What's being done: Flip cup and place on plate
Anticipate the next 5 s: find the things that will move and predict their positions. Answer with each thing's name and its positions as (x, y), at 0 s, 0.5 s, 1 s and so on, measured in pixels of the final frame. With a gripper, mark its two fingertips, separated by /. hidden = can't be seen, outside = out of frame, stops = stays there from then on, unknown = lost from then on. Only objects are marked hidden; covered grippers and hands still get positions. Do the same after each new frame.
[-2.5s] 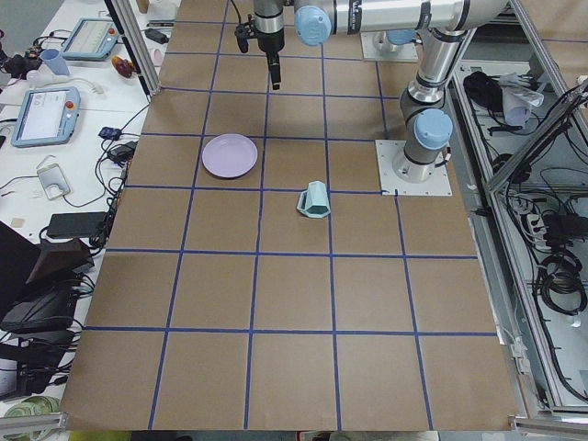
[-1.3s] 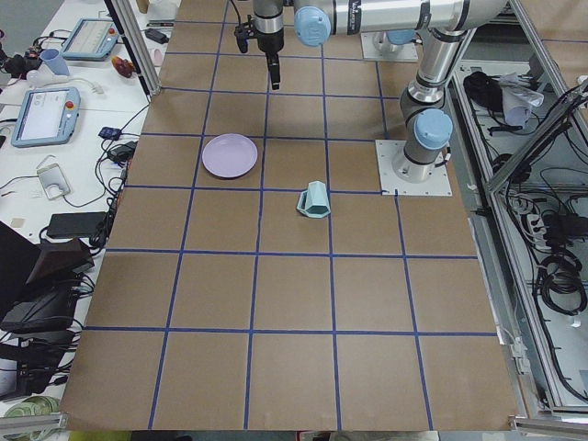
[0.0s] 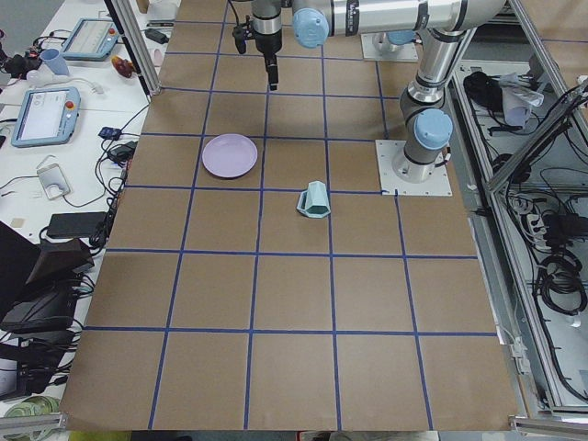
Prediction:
robot's left gripper: (274, 91)/(270, 73) (273, 91)/(270, 73) (273, 92)/(269, 73) (273, 92)/(270, 73) (273, 92)/(269, 73) (273, 92)/(270, 74) (271, 98)/(268, 79) (269, 105)/(266, 85) (270, 119)/(267, 98) (275, 156)/(273, 132) (288, 193)/(288, 166)

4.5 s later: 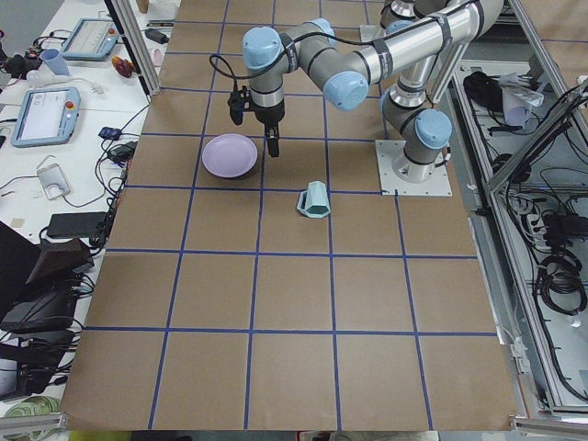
mint green faceted cup: (314, 200) (314, 200) (314, 200) (314, 200) (314, 200) (314, 200) (314, 200) (314, 200) (314, 200) (310, 202) (296, 199)
robot's left gripper: (275, 156)/(273, 132) (288, 193)/(288, 166) (298, 208)/(298, 181) (309, 217)/(309, 190) (313, 218)/(312, 191) (312, 215)/(310, 189) (315, 212)/(313, 186) (316, 206)/(313, 182) (315, 200)/(313, 189) (310, 199)/(308, 193) (302, 198)/(301, 196)

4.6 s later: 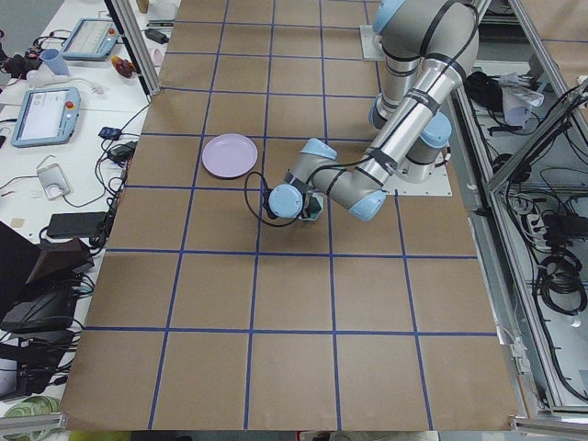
mint green faceted cup: (309, 203) (290, 197) (272, 190) (251, 170) (228, 142) (226, 142) (225, 144) (224, 146) (227, 150) stops
robot's left gripper: (307, 198)/(307, 195) (298, 198)/(297, 195) (276, 185)/(276, 182) (250, 158)/(250, 156) (232, 131)/(232, 129) (232, 128)/(233, 127) (231, 132)/(232, 130) (230, 137)/(231, 135) (232, 141)/(233, 139) (232, 145)/(237, 138) (227, 140)/(238, 127)

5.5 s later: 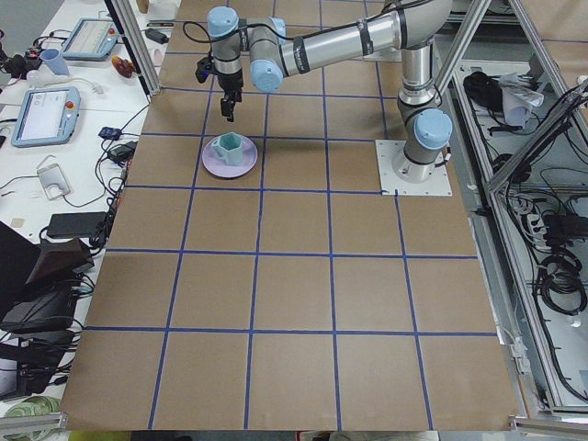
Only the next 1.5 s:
robot's left gripper: (232, 122)/(239, 104) (243, 103)/(246, 84) (257, 94)/(255, 75) (266, 90)/(263, 71)

